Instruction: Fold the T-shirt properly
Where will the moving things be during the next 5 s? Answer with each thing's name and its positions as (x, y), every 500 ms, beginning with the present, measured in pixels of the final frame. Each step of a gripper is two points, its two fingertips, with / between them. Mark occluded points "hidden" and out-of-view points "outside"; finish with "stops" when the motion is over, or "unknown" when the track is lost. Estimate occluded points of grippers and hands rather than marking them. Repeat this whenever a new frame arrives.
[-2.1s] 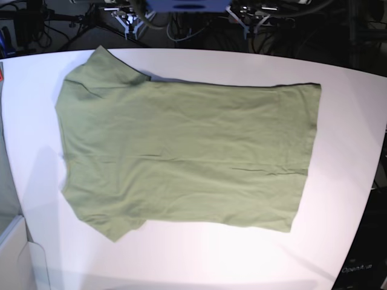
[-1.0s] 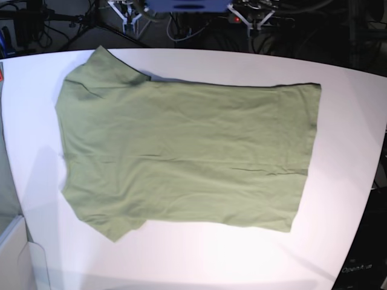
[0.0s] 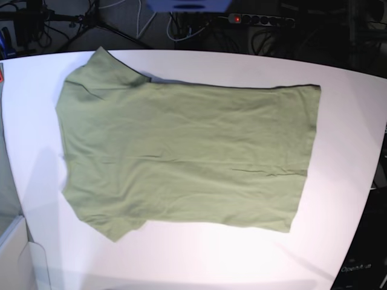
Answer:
robot's left gripper: outside outside (307, 44)/(306, 44) (337, 79)/(337, 79) (367, 90)/(354, 92) (373, 95)/(359, 98) (384, 94)/(371, 97) (385, 90)/(372, 94) (383, 88)/(370, 92) (353, 101)/(334, 103) (327, 96)/(310, 97)
robot's right gripper: outside outside (92, 9)/(91, 9) (89, 52)/(67, 52) (99, 74)/(73, 71) (95, 67)/(72, 61) (113, 65)/(90, 59) (103, 68)/(102, 67) (98, 79)/(98, 79) stops

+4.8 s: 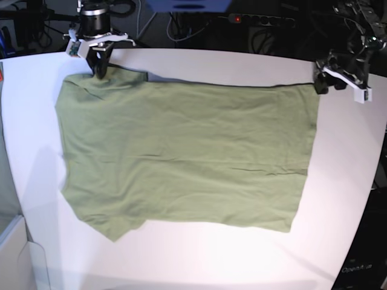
green T-shirt: (181, 151) (181, 151) (183, 150) (191, 147) (192, 151) (191, 162) (190, 167) (189, 170) stops
robot's left gripper: (334, 90)/(317, 92) (322, 95)/(311, 97) (306, 98)/(303, 98) (319, 93)/(317, 93) (317, 109)/(316, 109) (321, 143)/(319, 144) (315, 162)/(314, 162) (314, 183)/(313, 183) (312, 184)/(310, 185) (325, 172)/(302, 180) (315, 175)/(314, 175)
robot's right gripper: (100, 79)/(99, 78) (100, 77)/(99, 77) (101, 77)/(100, 77) (98, 83)/(97, 83) (97, 106)/(96, 106) (100, 144)/(100, 143) (102, 166)/(101, 165) (99, 169)/(98, 169) (104, 171)/(94, 169) (107, 156)/(80, 151) (90, 142)/(90, 142)

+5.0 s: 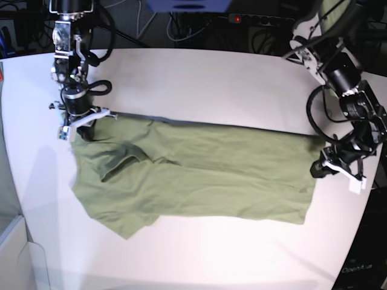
green T-shirt: (187, 172) (187, 172) (194, 164) (196, 147) (195, 129) (197, 124) (199, 122) stops
robot's left gripper: (315, 175)/(314, 175) (299, 158)/(298, 159) (313, 134)/(312, 135) (318, 118)/(318, 118) (320, 96)/(318, 96) (320, 93)/(319, 93) (321, 87)/(320, 87) (324, 91)/(323, 91) (356, 123)/(342, 122) (379, 127)/(353, 130) (363, 142)/(339, 145)
robot's right gripper: (90, 142)/(90, 142) (91, 141)/(90, 141) (91, 127)/(90, 127) (82, 99)/(81, 99) (82, 77)/(81, 77) (81, 80)/(80, 79) (74, 95)/(74, 95) (75, 101)/(74, 101) (76, 112)/(76, 112) (83, 153)/(61, 153) (113, 186)/(92, 192)

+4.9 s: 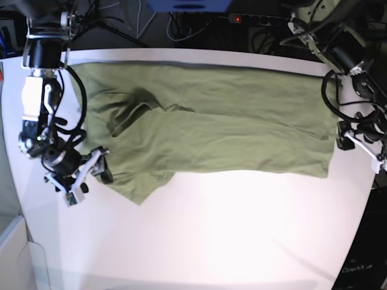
robot's left gripper: (366, 141)/(341, 144) (362, 147)/(338, 151) (362, 147)/(338, 150) (360, 142)/(336, 145) (360, 143)/(336, 146) (362, 163)/(338, 167) (332, 167)/(311, 172) (336, 177)/(315, 183) (327, 175)/(307, 181) (315, 172)/(313, 172) (316, 171)/(315, 171)
robot's right gripper: (109, 184)/(88, 190) (138, 205)/(119, 212) (149, 204)/(131, 208) (148, 197)/(130, 203) (143, 193)/(142, 193) (143, 193)/(142, 193) (143, 193)/(142, 194) (141, 193)/(140, 193) (140, 193)/(139, 193) (140, 193)/(139, 193) (135, 182)/(134, 183)

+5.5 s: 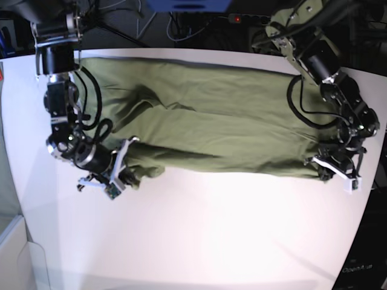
green T-shirt: (200, 117) (197, 106) (201, 99) (203, 97) (204, 96) (206, 96) stops
robot's left gripper: (323, 178)/(321, 178) (321, 153)/(320, 153) (329, 148)/(328, 148) (328, 141)/(326, 142) (333, 135)/(332, 135) (336, 138)/(334, 139) (335, 135)/(333, 135) (332, 116)/(330, 116) (338, 116)/(335, 116) (345, 106)/(325, 106) (348, 98)/(327, 98)
robot's right gripper: (133, 185)/(132, 186) (118, 154)/(116, 155) (127, 121)/(126, 122) (129, 96)/(128, 97) (136, 89)/(134, 90) (139, 90)/(138, 90) (143, 81)/(142, 81) (144, 81)/(143, 82) (144, 84)/(143, 85) stops

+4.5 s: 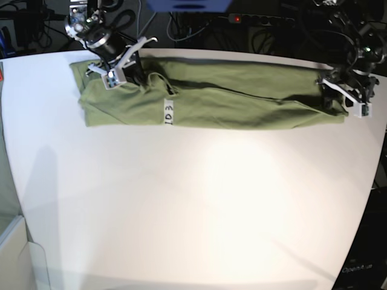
green T-shirt: (207, 94) (207, 94) (207, 94) (207, 94) (207, 94) (207, 94) (204, 97) (203, 102) (202, 106) (202, 109) (203, 110)
robot's left gripper: (345, 106)/(325, 106) (348, 98)/(327, 98) (354, 124)/(354, 124) (346, 120)/(345, 120) (352, 82)/(351, 82) (364, 105)/(364, 105) (335, 108)/(334, 108) (327, 122)/(326, 122) (333, 122)/(332, 122) stops
robot's right gripper: (144, 86)/(143, 87) (144, 87)/(143, 87) (144, 87)/(143, 87) (143, 86)/(142, 87) (143, 86)/(142, 87) (143, 86)/(142, 87) (141, 86)/(140, 86) (140, 91)/(139, 92) (136, 96)/(135, 96) (124, 88)/(112, 93) (99, 110)/(86, 114)

